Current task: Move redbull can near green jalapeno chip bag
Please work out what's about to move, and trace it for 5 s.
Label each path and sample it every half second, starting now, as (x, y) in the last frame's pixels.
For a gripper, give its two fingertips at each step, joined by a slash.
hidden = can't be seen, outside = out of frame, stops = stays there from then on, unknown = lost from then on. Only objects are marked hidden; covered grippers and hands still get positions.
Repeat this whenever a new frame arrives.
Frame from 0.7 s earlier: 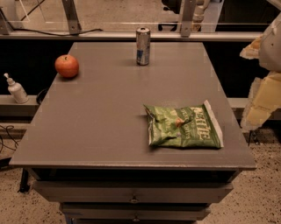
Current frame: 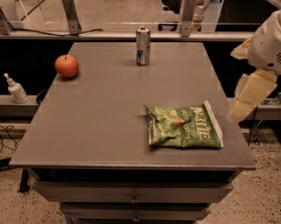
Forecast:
Red Bull can: (143, 46) (143, 46) (143, 46) (143, 46) (143, 46) (146, 44) (148, 43) (153, 39) (165, 36) (180, 44) (195, 59)
robot gripper with yellow fingers: (230, 118)/(232, 54) (202, 97)/(211, 44) (175, 75)/(190, 34) (152, 57)/(170, 28) (138, 46)/(151, 32) (140, 43)/(150, 31) (142, 40)/(149, 30) (146, 35)/(151, 26) (159, 32)/(164, 23) (173, 40)/(179, 29) (190, 56)/(196, 44)

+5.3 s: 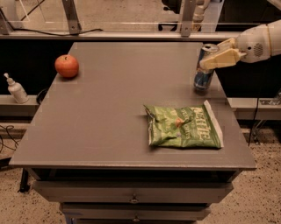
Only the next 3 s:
Red Bull can: (206, 67) (215, 74) (213, 80) (207, 84) (205, 85) (207, 86) (208, 85)
robot gripper with yellow fingers: (201, 66)/(207, 53) (211, 72)/(217, 58) (209, 79)/(214, 65) (204, 84)/(209, 69) (201, 86)/(206, 71) (203, 91)/(209, 69) (214, 101)/(215, 60)

